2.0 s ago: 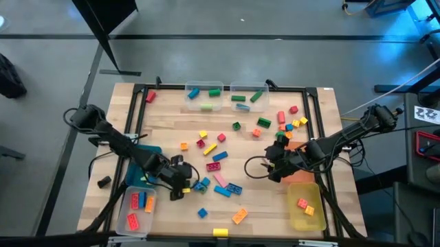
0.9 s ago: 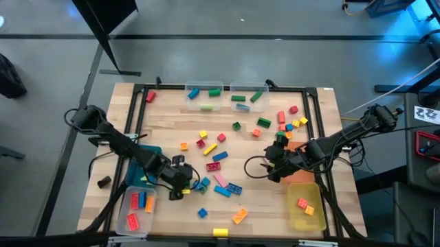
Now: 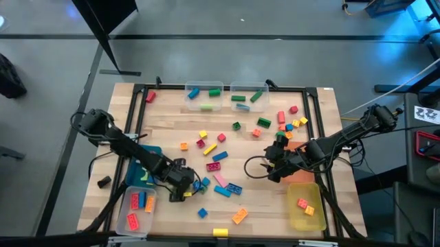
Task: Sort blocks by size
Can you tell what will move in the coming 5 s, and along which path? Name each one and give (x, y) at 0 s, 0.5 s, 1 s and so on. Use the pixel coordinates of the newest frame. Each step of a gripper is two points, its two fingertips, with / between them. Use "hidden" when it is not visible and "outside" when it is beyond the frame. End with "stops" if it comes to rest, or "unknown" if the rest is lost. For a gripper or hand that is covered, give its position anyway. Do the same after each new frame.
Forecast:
robot's left gripper: (189, 180)/(188, 189) (187, 185)/(186, 190) (146, 210)/(146, 216) (129, 197)/(133, 203) (135, 193)/(140, 202) (145, 187)/(150, 197) (163, 193)/(165, 204) (204, 166)/(205, 178) (208, 161)/(209, 173) stops
robot's right gripper: (261, 164)/(264, 151) (260, 164)/(263, 151) (245, 177)/(247, 164) (237, 190)/(238, 177) (236, 191)/(237, 178) (238, 193)/(240, 180) (239, 193)/(241, 179) (237, 190)/(241, 177) (235, 192)/(239, 180) (233, 192)/(237, 181) (233, 189)/(234, 183)

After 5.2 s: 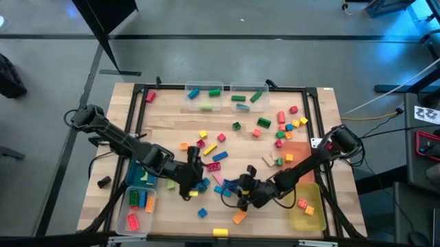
long blue studded brick: (230, 186) (219, 187) hidden hidden hidden hidden (147, 205) (146, 209) (144, 214) (142, 219) (142, 220)
robot's left gripper: (209, 167)/(206, 179) (216, 182)/(210, 190) (222, 182)/(217, 189) (215, 189)/(213, 193) (172, 198)/(171, 203) (132, 205)/(133, 210) (136, 199)/(137, 209) (170, 190)/(171, 200) (191, 178)/(194, 187) (194, 180)/(197, 189) (196, 181)/(199, 190)
robot's right gripper: (229, 188)/(231, 182) (218, 191)/(219, 185) (218, 191)/(219, 185) (218, 192)/(219, 185) (220, 192)/(222, 184) stops

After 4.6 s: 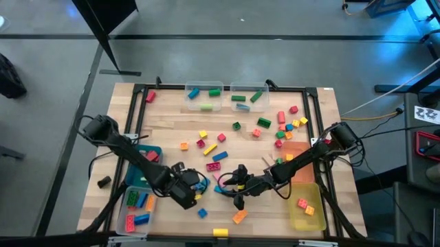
small blue studded brick: (197, 186) (200, 185) (203, 184) (207, 184) (215, 183) (217, 183) (217, 183) (234, 185) (255, 188) (272, 191) hidden
robot's left gripper: (194, 180)/(197, 190) (196, 180)/(200, 190) (198, 181)/(199, 187) (210, 184)/(210, 190) (217, 181)/(218, 188) (219, 181)/(219, 187) (219, 180)/(219, 189) (217, 179)/(217, 190) (212, 180)/(212, 190) stops
robot's right gripper: (221, 192)/(223, 184) (222, 192)/(223, 184) (221, 192)/(223, 184) (217, 185)/(220, 179) (214, 188)/(217, 183) (215, 188)/(217, 184) (215, 187)/(216, 185) (221, 185)/(222, 183) (246, 189)/(248, 187) (287, 203)/(289, 200) (305, 209)/(307, 206)

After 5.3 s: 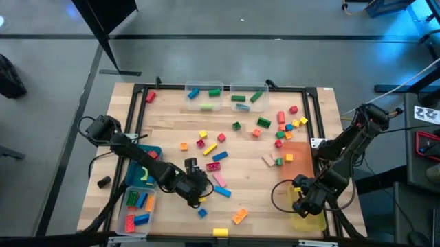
robot's left gripper: (205, 176)/(206, 186) (201, 179)/(197, 188) (201, 180)/(196, 188) (202, 180)/(198, 188) (200, 183)/(197, 188) (186, 184)/(184, 190) (147, 196)/(148, 203) (131, 204)/(136, 210) (130, 207)/(138, 213) (138, 204)/(146, 210) (140, 203)/(147, 209)
robot's right gripper: (304, 208)/(309, 203) (300, 207)/(308, 200) (300, 207)/(307, 200) (299, 209)/(306, 201) (274, 208)/(276, 198) (245, 190)/(247, 179) (224, 188)/(222, 176) (216, 184)/(213, 173) (209, 189)/(204, 179) stops

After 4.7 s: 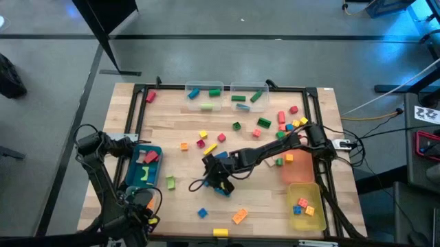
blue cube: (206, 182) (206, 182) (207, 183) (213, 174) (219, 165) hidden hidden hidden hidden hidden hidden
robot's left gripper: (139, 204)/(147, 210) (140, 203)/(148, 209) (148, 198)/(156, 205) (173, 177)/(178, 186) (183, 162)/(184, 171) (183, 161)/(184, 170) (190, 165)/(190, 174) (208, 167)/(208, 176) (211, 163)/(211, 171) stops
robot's right gripper: (210, 185)/(204, 176) (210, 186)/(204, 177) (208, 185)/(205, 179) (231, 178)/(229, 172) (256, 169)/(254, 162) (284, 162)/(284, 155) (299, 163)/(300, 156) (299, 164)/(301, 158) (299, 165)/(301, 158) (298, 168)/(302, 156) (298, 174)/(303, 162)

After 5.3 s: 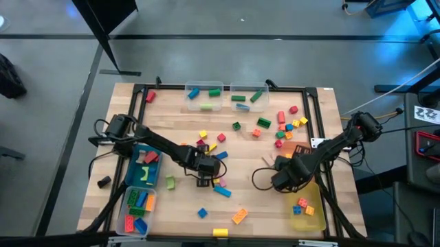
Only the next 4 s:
long orange studded brick: (239, 216) (239, 216) (239, 216) (239, 216) (239, 216) (239, 216) (238, 213) (223, 187) (219, 185)
robot's left gripper: (211, 165)/(211, 168) (202, 170)/(201, 173) (158, 196)/(158, 200) (130, 203)/(131, 208) (124, 202)/(128, 210) (139, 205)/(142, 213) (174, 202)/(176, 210) (204, 187)/(206, 195) (216, 182)/(217, 190)
robot's right gripper: (293, 174)/(297, 163) (257, 192)/(259, 180) (245, 207)/(243, 196) (246, 213)/(242, 202) (246, 219)/(241, 208) (245, 219)/(240, 209) (241, 212)/(238, 206) (228, 188)/(225, 183) (224, 184)/(222, 178)

